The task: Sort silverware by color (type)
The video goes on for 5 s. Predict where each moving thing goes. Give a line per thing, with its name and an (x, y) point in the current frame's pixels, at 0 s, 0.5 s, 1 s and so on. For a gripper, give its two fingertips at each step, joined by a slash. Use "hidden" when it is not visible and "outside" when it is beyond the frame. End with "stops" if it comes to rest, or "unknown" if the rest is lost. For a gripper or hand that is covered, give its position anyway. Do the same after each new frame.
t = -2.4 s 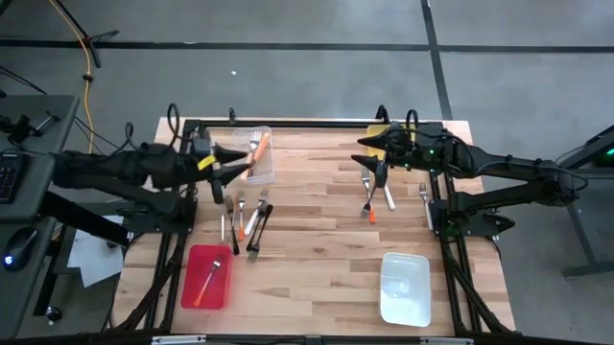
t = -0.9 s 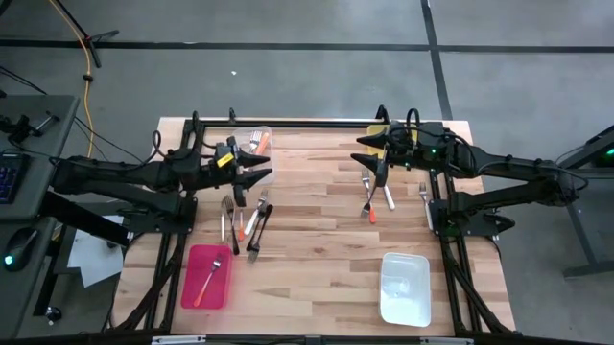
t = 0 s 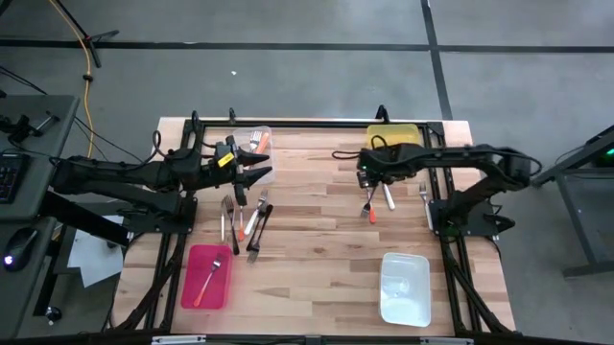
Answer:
black fork: (372, 196) (371, 196) (370, 196) (372, 195) (372, 194) (373, 194) (369, 187) (361, 176) (354, 165) (350, 162) (347, 165)
robot's right gripper: (374, 180)/(388, 177) (371, 190)/(385, 189) (368, 189)/(380, 189) (373, 188)/(376, 188) (372, 184)/(378, 184) (373, 190)/(381, 190) (379, 189)/(379, 189) (377, 190)/(378, 190) (359, 163)/(359, 163) (344, 152)/(344, 152) (343, 153)/(343, 153)

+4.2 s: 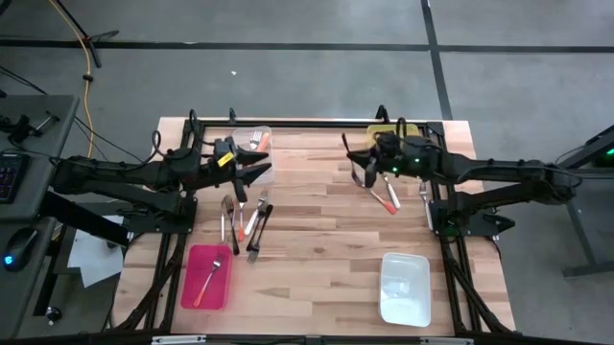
black fork: (351, 160) (349, 163) (346, 166) (364, 208) (394, 277) (409, 301) (411, 290) (401, 287) stops
robot's right gripper: (348, 154)/(348, 154) (343, 153)/(343, 153) (343, 154)/(343, 154) (354, 204)/(354, 204) (392, 274)/(392, 274) (405, 288)/(405, 288) (402, 277)/(402, 277) (396, 275)/(397, 275) (397, 275)/(398, 275) (395, 280)/(403, 277) (398, 284)/(406, 277)

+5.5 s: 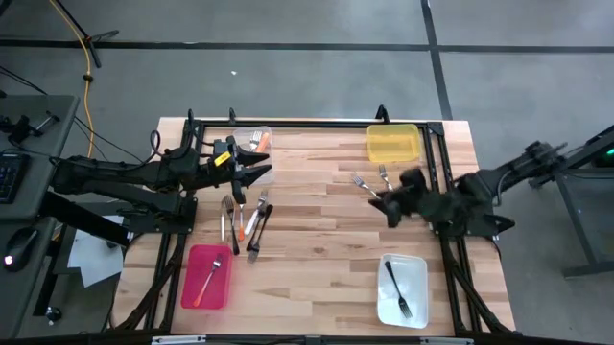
robot's left gripper: (269, 156)/(272, 165) (269, 154)/(271, 163) (269, 154)/(271, 164) (269, 154)/(271, 163) (247, 179)/(253, 184) (225, 199)/(233, 202) (228, 216)/(237, 219) (230, 213)/(238, 215) (231, 215)/(236, 217) stops
robot's right gripper: (370, 199)/(376, 193) (334, 183)/(336, 171) (330, 181)/(331, 169) (330, 180)/(331, 169) (330, 180)/(331, 167) (330, 179)/(331, 167) (331, 181)/(332, 169) stops

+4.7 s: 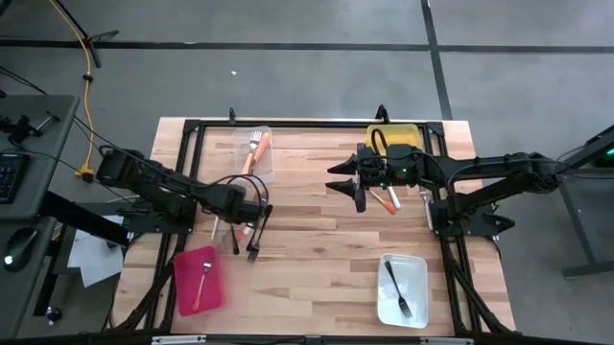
orange-handled fork: (233, 222) (233, 218) (262, 163) (280, 166) (298, 169) (308, 170) (314, 172) (314, 173) (314, 173) (330, 167) (365, 158)
robot's left gripper: (234, 216)/(234, 216) (235, 213)/(235, 213) (265, 151)/(265, 151) (294, 155)/(294, 155) (302, 160)/(302, 160) (314, 162)/(314, 162) (318, 164)/(318, 164) (318, 164)/(318, 164) (318, 165)/(319, 166) (304, 163)/(305, 171) (280, 162)/(280, 171)
robot's right gripper: (327, 183)/(328, 172) (327, 183)/(328, 172) (326, 182)/(328, 170) (326, 180)/(327, 168) (325, 180)/(327, 168) (312, 186)/(314, 175) (311, 180)/(311, 176) (311, 176)/(311, 176) (312, 176)/(312, 176) (326, 171)/(326, 171) (362, 160)/(362, 160)

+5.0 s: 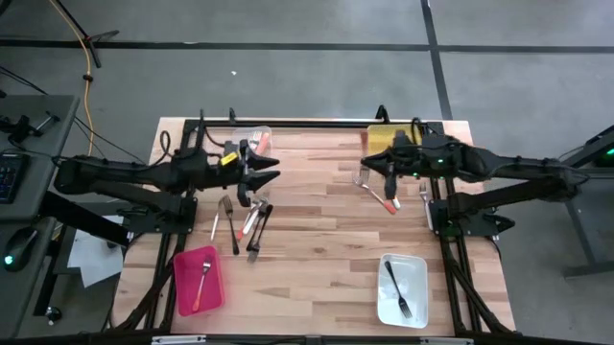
orange-handled fork: (365, 158) (367, 156) (357, 158) (325, 171) (315, 180) (309, 185) (304, 181) (294, 177) (287, 177) (280, 176) (277, 176)
robot's left gripper: (280, 162)/(280, 171) (276, 161)/(277, 171) (276, 161)/(277, 170) (296, 164)/(297, 173) (313, 170)/(314, 180) (313, 175)/(313, 176) (311, 173)/(311, 174) (290, 167)/(290, 167) (278, 165)/(278, 165) stops
robot's right gripper: (362, 160)/(362, 160) (365, 158)/(365, 158) (360, 160)/(360, 160) (322, 176)/(322, 176) (307, 188)/(307, 188) (307, 189)/(307, 189) (314, 185)/(314, 183) (341, 174)/(345, 161) (350, 167)/(351, 155) (349, 172)/(350, 159) (349, 169)/(349, 167)

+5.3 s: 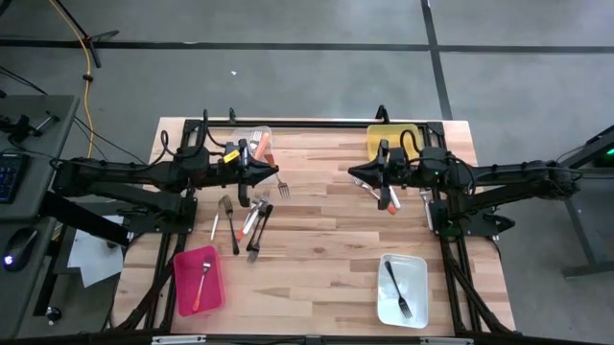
orange-handled fork: (277, 176) (262, 199) (230, 237) (199, 274) (201, 276) stops
robot's left gripper: (279, 168)/(279, 168) (266, 198)/(266, 198) (232, 247)/(232, 247) (205, 262)/(205, 262) (201, 265)/(201, 265) (200, 266)/(200, 266) (199, 265)/(201, 266) (193, 262)/(201, 266) (224, 200)/(231, 202) (264, 166)/(268, 174) (286, 158)/(287, 168)

